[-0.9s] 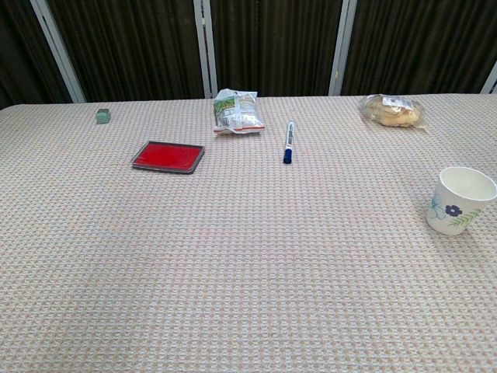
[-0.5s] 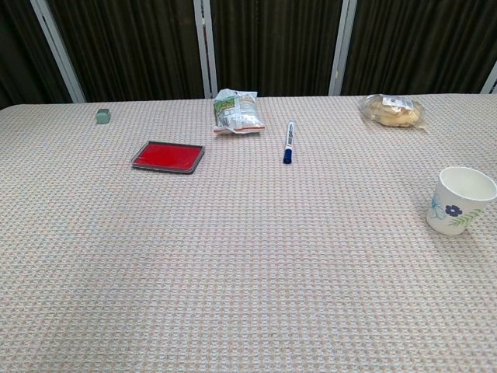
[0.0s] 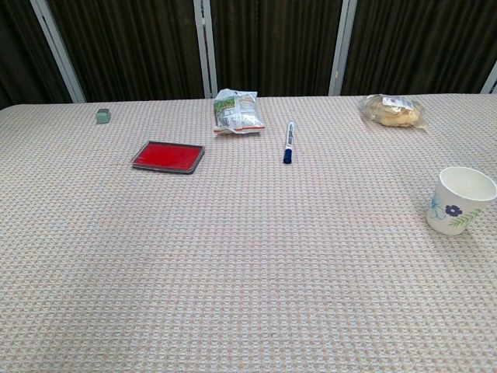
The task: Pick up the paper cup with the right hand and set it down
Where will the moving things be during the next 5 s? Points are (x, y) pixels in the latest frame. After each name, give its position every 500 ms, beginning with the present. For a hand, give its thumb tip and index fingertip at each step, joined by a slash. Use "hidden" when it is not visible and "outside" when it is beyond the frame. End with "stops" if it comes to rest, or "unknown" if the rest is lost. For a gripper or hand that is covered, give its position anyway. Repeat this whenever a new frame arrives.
white floral paper cup: (459, 201) (459, 201) (459, 201) (459, 201) (459, 204) (445, 194) (422, 178) (429, 178) (455, 182) (471, 182) (472, 185)
right robot hand: outside outside (495, 211)/(468, 160) (487, 210)/(454, 158) (472, 209)/(447, 169) (451, 196)/(436, 167) (426, 175)/(420, 150) (436, 175)/(434, 150) (462, 180)/(457, 142) (470, 183)/(461, 141) (457, 191)/(452, 164)

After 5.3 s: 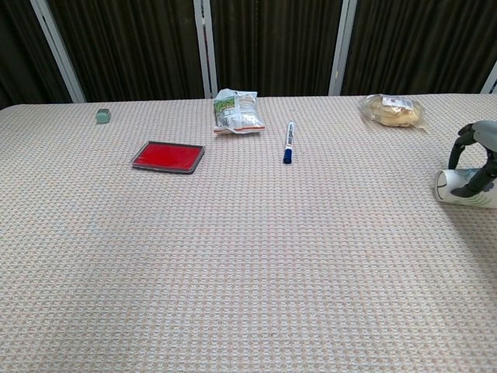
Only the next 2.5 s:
white floral paper cup: (474, 188) (455, 173) (426, 146) (430, 163) (446, 178) (460, 181)
right robot hand: (451, 192)/(451, 172) (433, 175)/(436, 155) (411, 139)/(418, 123) (418, 153)/(428, 139) (438, 167)/(454, 146) (457, 171)/(479, 139)

